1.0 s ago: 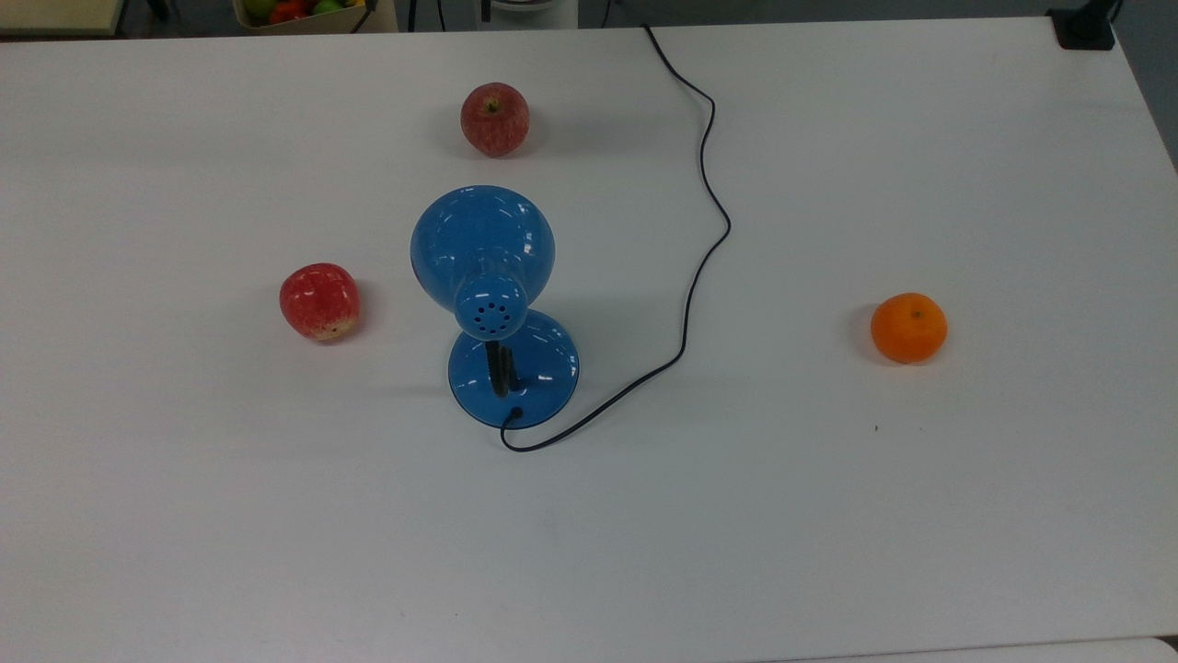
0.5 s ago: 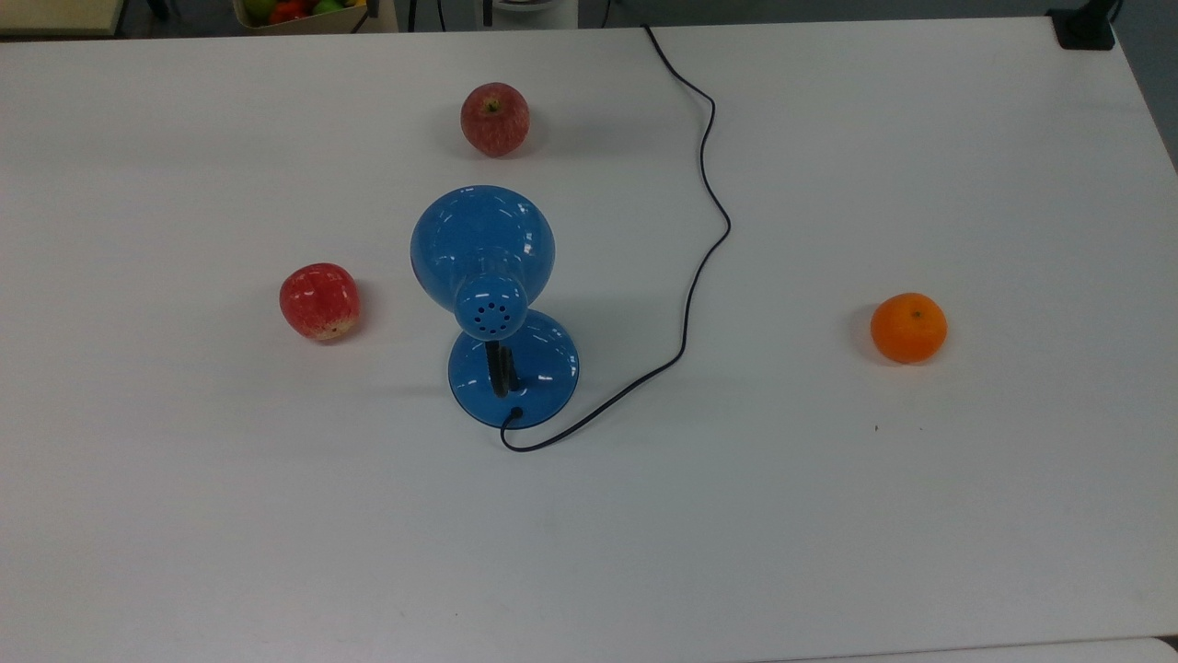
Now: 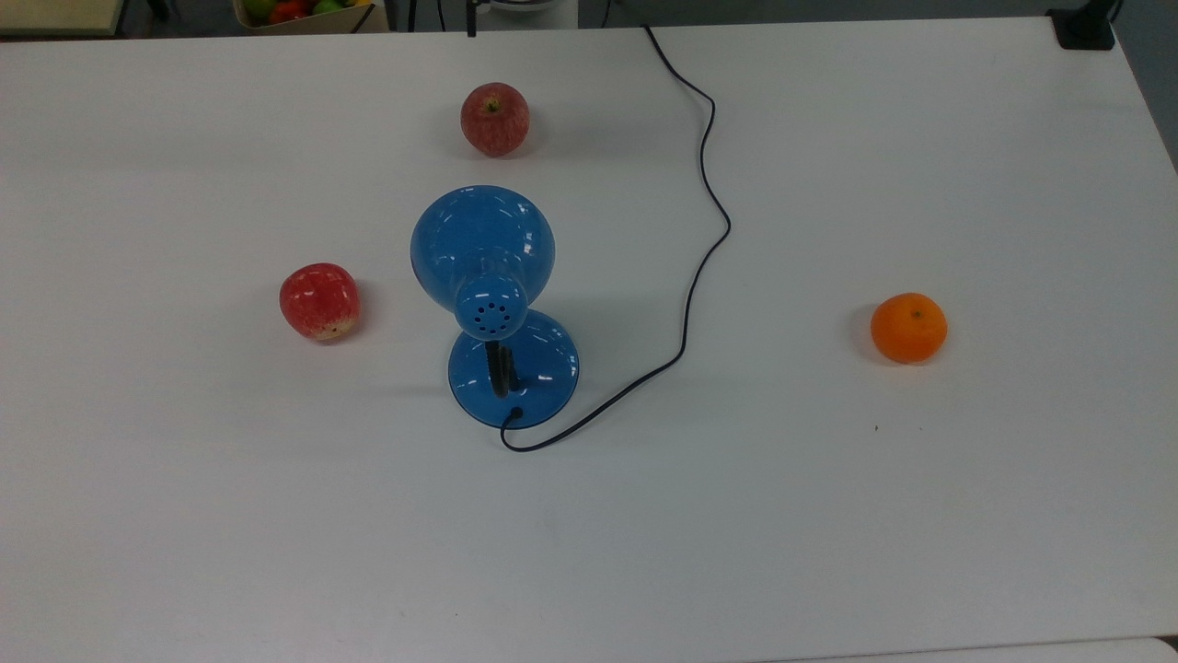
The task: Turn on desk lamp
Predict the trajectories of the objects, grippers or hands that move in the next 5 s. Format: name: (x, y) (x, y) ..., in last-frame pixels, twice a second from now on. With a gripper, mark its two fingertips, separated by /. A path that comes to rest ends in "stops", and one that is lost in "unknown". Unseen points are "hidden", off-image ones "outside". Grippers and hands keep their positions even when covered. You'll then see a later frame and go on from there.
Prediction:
black two-finger robot gripper: (392, 28)/(471, 35) (438, 49)/(450, 49) (459, 166)/(468, 166) (483, 265)/(492, 265) (498, 316)/(507, 316) (500, 326)/(509, 326) (501, 332)/(510, 332) (500, 332)/(509, 332) (493, 301)/(502, 301) (475, 208)/(485, 208) (456, 83)/(465, 83)

